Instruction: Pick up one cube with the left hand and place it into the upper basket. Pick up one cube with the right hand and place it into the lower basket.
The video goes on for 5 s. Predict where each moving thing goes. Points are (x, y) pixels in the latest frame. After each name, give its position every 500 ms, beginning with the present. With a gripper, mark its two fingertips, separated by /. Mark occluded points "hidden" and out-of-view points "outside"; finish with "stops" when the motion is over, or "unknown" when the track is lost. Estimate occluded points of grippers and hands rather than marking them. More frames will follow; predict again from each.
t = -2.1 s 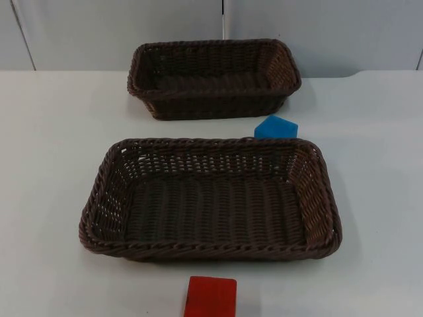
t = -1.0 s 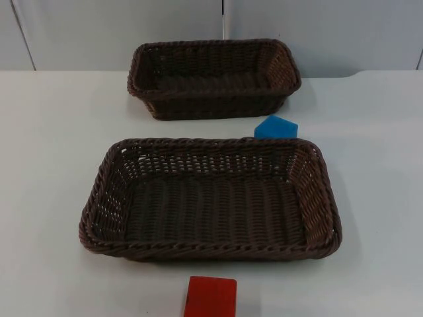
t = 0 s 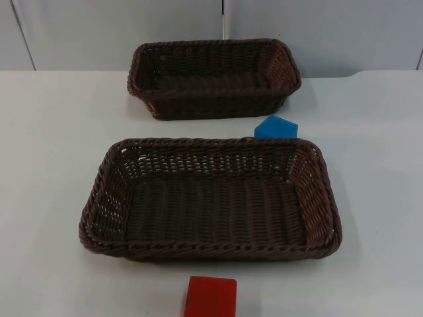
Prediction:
red cube: (210, 300) (210, 300) (210, 300) (210, 300) hidden hidden (210, 300) (210, 300) (209, 300) (212, 297) (217, 293)
robot's left gripper: outside outside (17, 283)/(108, 285) (107, 311)/outside outside outside (187, 309)/(263, 313) (183, 309)/(257, 308) (197, 311)/(241, 308) (170, 316)/(217, 316) (206, 279)/(258, 282)

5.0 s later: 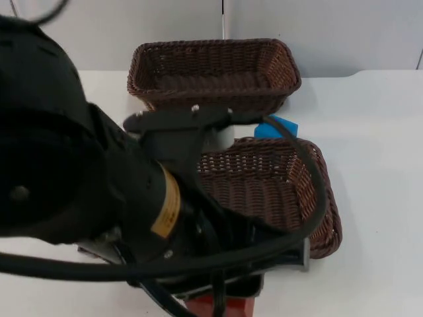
red cube: (217, 293) (215, 269) (212, 245) (193, 173) (174, 81) (195, 43) (202, 36) (200, 47) (192, 64) (194, 73) (200, 76)
robot's left gripper: (206, 279)/(258, 282) (210, 262)/(263, 267) (217, 247)/(269, 251) (163, 179)/(206, 175) (155, 65)/(195, 62) (188, 28)/(221, 22) (199, 26)/(228, 20) (191, 38)/(216, 33) (184, 63)/(208, 59) (185, 65)/(209, 61) (185, 70)/(215, 65)

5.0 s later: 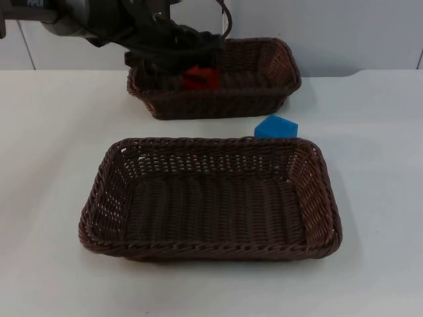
robot's left gripper: (185, 70)/(215, 65) outside outside outside outside outside outside outside outside outside outside

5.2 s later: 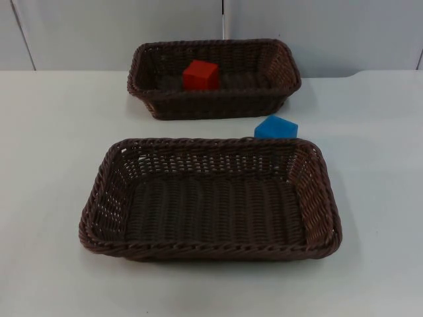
blue cube: (276, 135) (276, 135) (276, 135) (276, 135) (276, 135) (276, 135) (276, 135) (276, 135) (276, 135) (278, 135) (287, 127)
robot's right gripper: outside outside outside outside outside (312, 73)/(373, 80) (263, 117)/(319, 128) (258, 119)/(310, 136) (253, 142)/(302, 160) (254, 136)/(298, 154) (268, 128)/(294, 138)

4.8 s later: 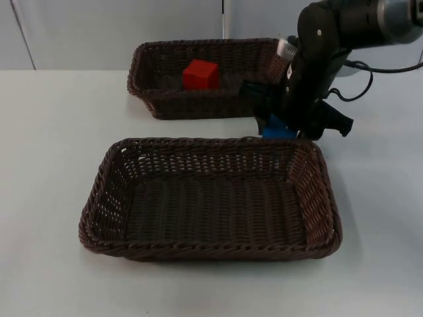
blue cube: (281, 133) (299, 115) (331, 75) (355, 20) (325, 13) (294, 6) (269, 36) (247, 91) (225, 145) (220, 194) (218, 214)
robot's right gripper: (264, 135)/(290, 146) (281, 124)/(309, 131) (308, 80)/(340, 81) (343, 15)/(377, 7) outside outside (234, 70)/(264, 52) (218, 126)/(247, 108) (205, 146)/(233, 129) (197, 200)/(223, 184) (195, 216)/(222, 200)

